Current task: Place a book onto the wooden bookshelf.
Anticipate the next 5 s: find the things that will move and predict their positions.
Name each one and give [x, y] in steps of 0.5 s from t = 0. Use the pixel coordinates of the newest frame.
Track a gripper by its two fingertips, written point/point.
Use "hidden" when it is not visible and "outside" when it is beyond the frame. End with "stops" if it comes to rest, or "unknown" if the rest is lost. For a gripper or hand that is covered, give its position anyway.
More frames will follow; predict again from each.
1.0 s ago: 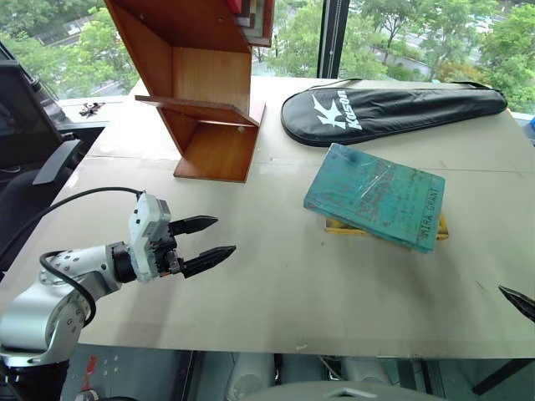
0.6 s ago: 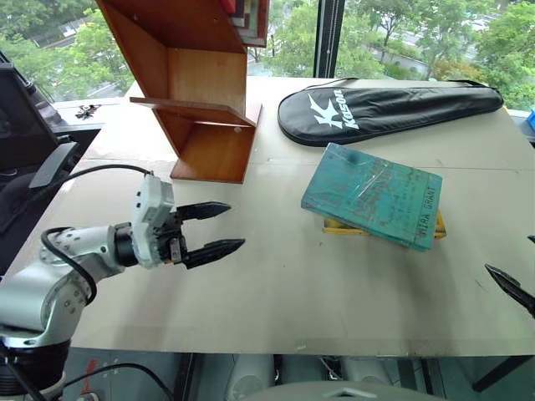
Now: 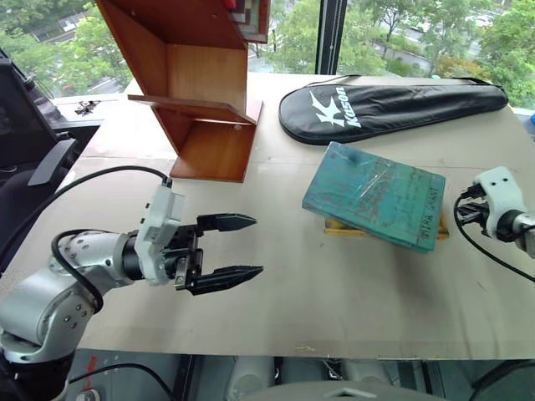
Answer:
teal book: [375, 195] [346, 195] [339, 190] [330, 190] [329, 191] [324, 197] [313, 196] [319, 198] [311, 173] [297, 60] [199, 40]
yellow book: [383, 201] [349, 205] [342, 201] [334, 200] [334, 200] [347, 203] [336, 201] stops
left gripper: [257, 221]/[263, 268] [248, 225]/[258, 270] [238, 228]/[250, 268] [242, 227]/[253, 267] [232, 236]/[244, 277] [234, 235]/[252, 263] [256, 204]/[248, 217] [293, 201]/[288, 217] [285, 187]/[279, 195] [260, 93]/[251, 104] [205, 42]/[201, 67]
right gripper: [436, 209]/[435, 216] [388, 227]/[387, 232] [388, 252]/[385, 257] [408, 169]/[405, 173] [364, 174]/[363, 179] [401, 190]/[396, 204] [421, 199]/[407, 253] [414, 204]/[395, 257] [415, 204]/[392, 253] [441, 185]/[414, 225] [431, 165]/[404, 206]

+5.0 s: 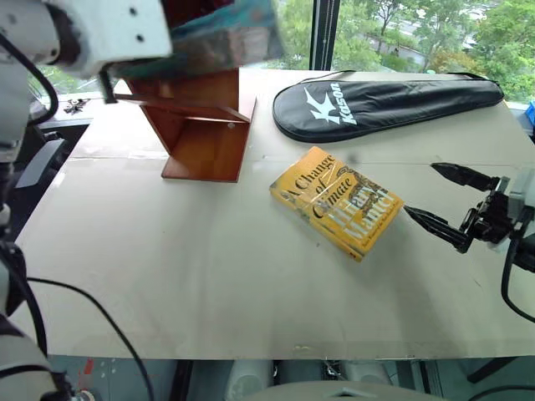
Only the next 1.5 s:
teal book: [199, 40] [206, 86] [189, 94] [185, 94]
left gripper: [205, 42]/[201, 67] [227, 82]/[221, 99] [177, 85]/[185, 117] [280, 180]/[291, 202]
right gripper: [431, 165]/[404, 206] [431, 145]/[403, 190] [436, 125]/[407, 175] [437, 127]/[411, 175]

